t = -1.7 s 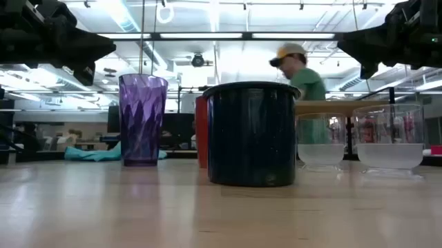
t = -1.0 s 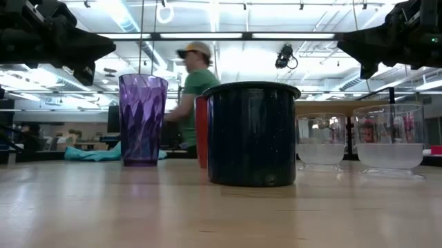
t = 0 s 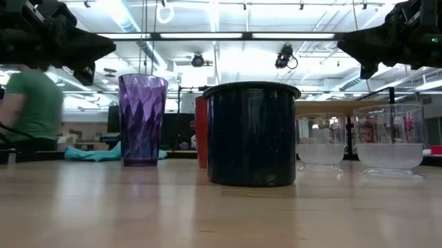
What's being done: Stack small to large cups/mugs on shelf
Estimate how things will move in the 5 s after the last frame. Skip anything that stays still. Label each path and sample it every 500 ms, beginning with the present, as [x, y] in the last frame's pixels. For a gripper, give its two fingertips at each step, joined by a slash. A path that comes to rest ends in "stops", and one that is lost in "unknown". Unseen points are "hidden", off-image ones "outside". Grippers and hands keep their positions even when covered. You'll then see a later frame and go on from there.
robot's left gripper: [116, 49]/[113, 45] [116, 49]/[113, 45] [116, 49]/[113, 45] [116, 49]/[113, 45] [116, 49]/[113, 46] [116, 49]/[113, 45] [116, 48]/[113, 44] [111, 56]/[109, 53] [101, 82]/[99, 81] [113, 70]/[113, 70] [111, 54]/[110, 54]

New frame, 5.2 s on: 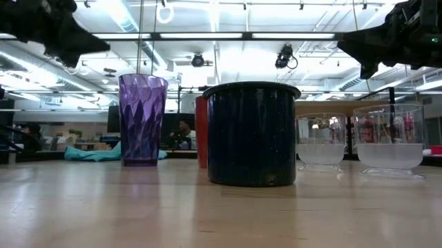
purple faceted tumbler: [142, 120] [142, 120] [142, 120] [142, 120] [142, 120] [142, 120] [142, 120] [146, 119] [145, 119] [148, 111] [153, 88]
robot's left gripper: [111, 48]/[111, 48] [117, 60]/[117, 59] [129, 71]/[130, 67] [137, 80]/[141, 72] [137, 97]/[141, 89] [137, 113]/[139, 107] [144, 118]/[146, 114] [146, 117]/[147, 116] [146, 117]/[146, 116] [148, 109]/[148, 109] [152, 85]/[152, 85]

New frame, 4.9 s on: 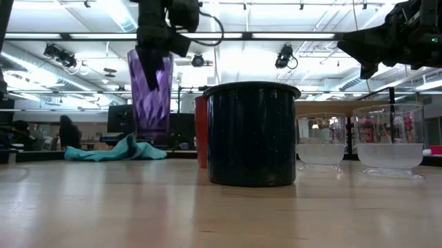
purple faceted tumbler: [151, 93] [162, 70] [186, 48] [216, 34] [243, 39] [240, 45] [240, 44] [240, 43] [240, 42] [240, 42] [242, 45]
robot's left gripper: [151, 89]/[151, 89] [163, 67]/[163, 67] [181, 49]/[181, 49] [214, 32]/[214, 32] [234, 39]/[234, 39] [232, 44]/[232, 44] [232, 43]/[233, 43] [234, 42]/[234, 42] [234, 41]/[235, 40] [234, 40]/[236, 38] [228, 35]/[232, 29]
robot's right gripper: [341, 39]/[336, 46] [341, 39]/[336, 46] [341, 35]/[337, 43] [336, 42]/[333, 50] [302, 50]/[303, 54] [269, 47]/[270, 51] [252, 55]/[253, 57] [243, 61]/[244, 62] [241, 59]/[243, 60] [241, 58]/[243, 60] [245, 63]/[247, 64]

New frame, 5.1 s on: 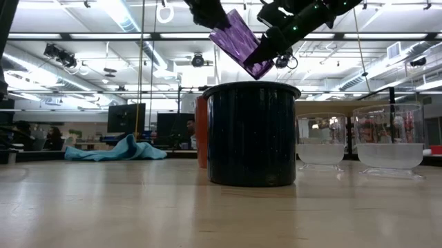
purple faceted tumbler: [243, 45] [251, 45] [260, 53] [254, 45] [258, 37] [252, 45] [247, 52] [243, 59] [244, 63] [245, 66] [245, 68]
robot's left gripper: [226, 32]/[230, 26] [209, 4]/outside [209, 26]/[211, 22] [200, 42]/[203, 37] [203, 32]/[205, 27] [202, 33]/[205, 28] [202, 34]/[205, 30] [202, 52]/[207, 50] [214, 62]/[218, 60] [218, 64]/[222, 62] [220, 61]/[224, 59]
robot's right gripper: [245, 63]/[247, 65] [254, 62]/[256, 64] [261, 69]/[263, 73] [250, 58]/[253, 66] [249, 50]/[253, 60] [238, 62]/[246, 70] [234, 71]/[246, 77] [232, 77]/[245, 82] [233, 80]/[245, 86] [234, 83]/[245, 88] [232, 87]/[244, 93]

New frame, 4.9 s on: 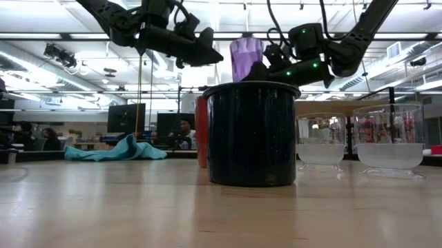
purple faceted tumbler: [247, 68] [241, 68] stops
robot's left gripper: [220, 62]/[224, 60] [219, 62]/[223, 61] [215, 63]/[218, 62] [215, 62]/[218, 61] [209, 60]/[212, 59] [211, 64]/[212, 63] [207, 77]/[208, 77] [202, 86]/[202, 86] [187, 94]/[187, 94] [176, 88]/[176, 88] [170, 90]/[169, 90]
robot's right gripper: [233, 87]/[245, 94] [228, 86]/[239, 93] [225, 86]/[234, 92] [235, 78]/[242, 84] [245, 72]/[251, 79] [257, 76]/[262, 82] [278, 71]/[282, 81] [275, 55]/[278, 73] [265, 52]/[269, 70] [257, 43]/[258, 63] [235, 47]/[236, 62]

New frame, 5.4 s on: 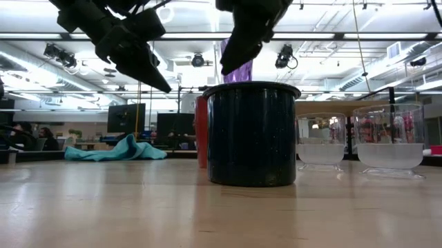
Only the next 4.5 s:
red cup: [220, 132] [220, 132] [220, 132] [221, 132] [226, 131] [227, 128] [232, 107] [246, 84] [262, 65] [277, 62]
robot's right gripper: [223, 65]/[224, 74] [220, 103]/[219, 105] [223, 116]/[222, 117] [222, 116]/[221, 117] [223, 116]/[222, 116] [226, 113]/[226, 113] [231, 93]/[230, 93] [240, 62]/[239, 63] [265, 50]/[265, 51] [278, 44]/[278, 45]

